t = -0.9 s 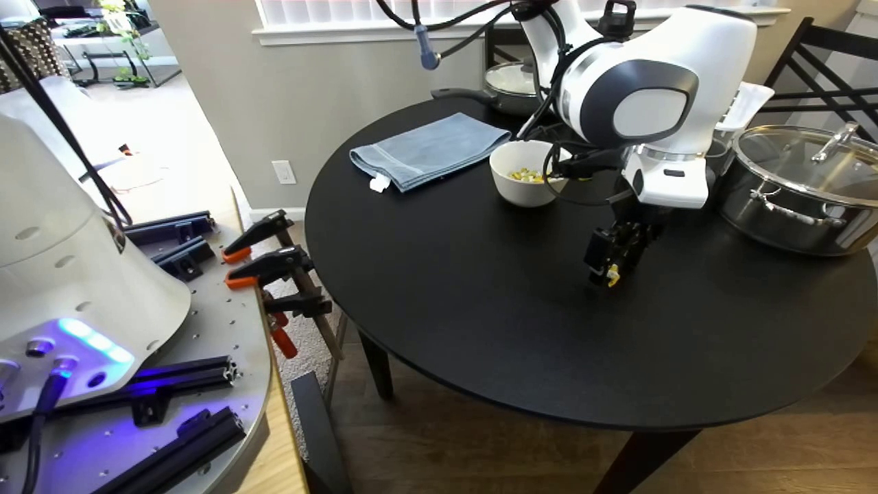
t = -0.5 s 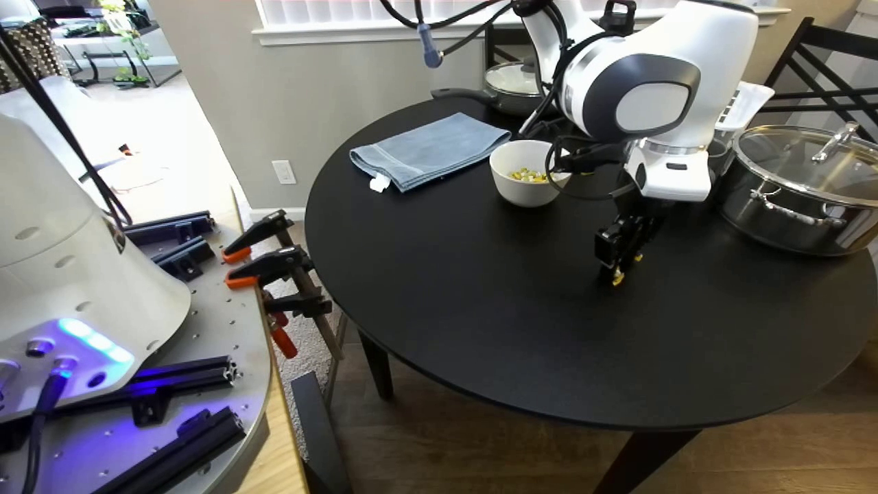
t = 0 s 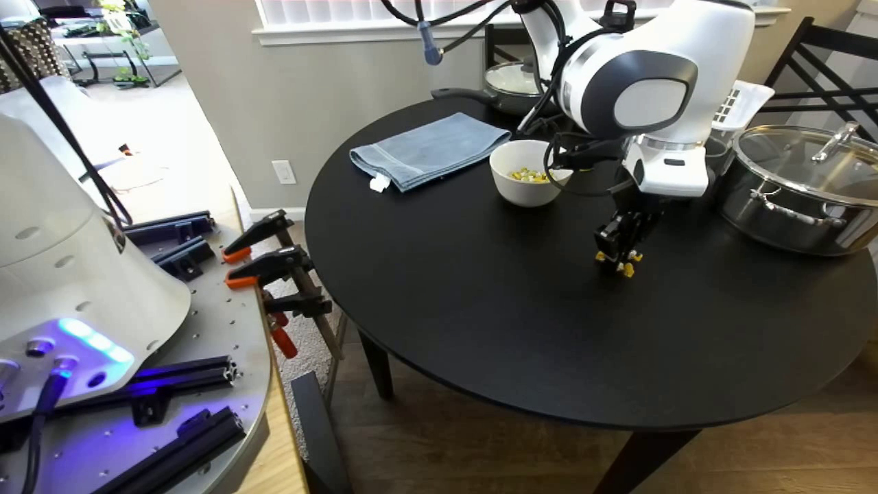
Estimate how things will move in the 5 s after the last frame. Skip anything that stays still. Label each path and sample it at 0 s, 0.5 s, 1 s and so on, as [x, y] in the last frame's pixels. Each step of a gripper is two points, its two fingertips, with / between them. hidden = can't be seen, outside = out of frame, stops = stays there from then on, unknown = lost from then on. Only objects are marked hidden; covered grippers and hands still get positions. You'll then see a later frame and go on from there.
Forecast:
yellow wrapped candy: [615, 263] [604, 199] [571, 136] [536, 176] stops
gripper: [611, 271]/[617, 267] [601, 211]/[606, 207] [564, 135]/[567, 130] [534, 141]/[542, 129] [555, 157]/[569, 133] [571, 220]/[590, 194] [593, 244]/[616, 220] [604, 263]/[630, 240] [610, 266]/[640, 243] [608, 270]/[640, 250] [614, 269]/[639, 253]

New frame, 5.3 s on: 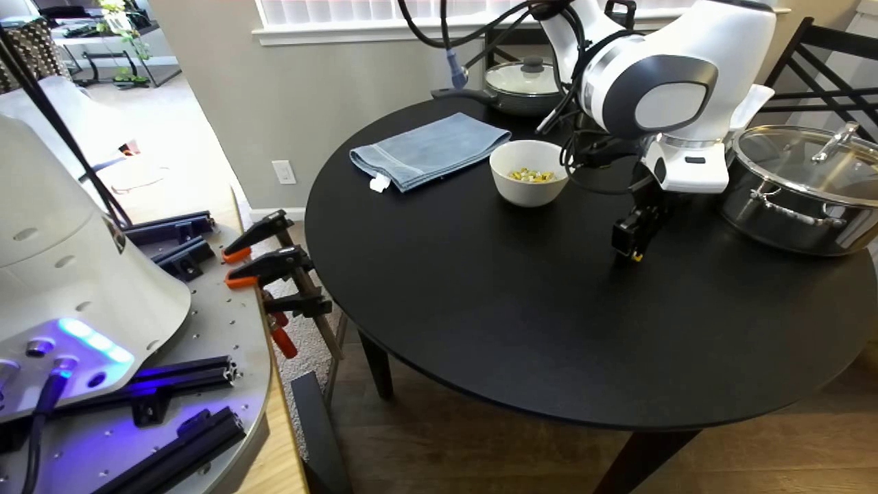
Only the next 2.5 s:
yellow wrapped candy: [630, 251] [608, 199] [586, 147] [566, 111] [553, 137] [541, 162]
gripper: [623, 264]/[638, 254] [625, 254]/[630, 251] [620, 178]/[624, 173] [559, 111]/[562, 106] [532, 115]/[538, 98] [525, 115]/[536, 82]

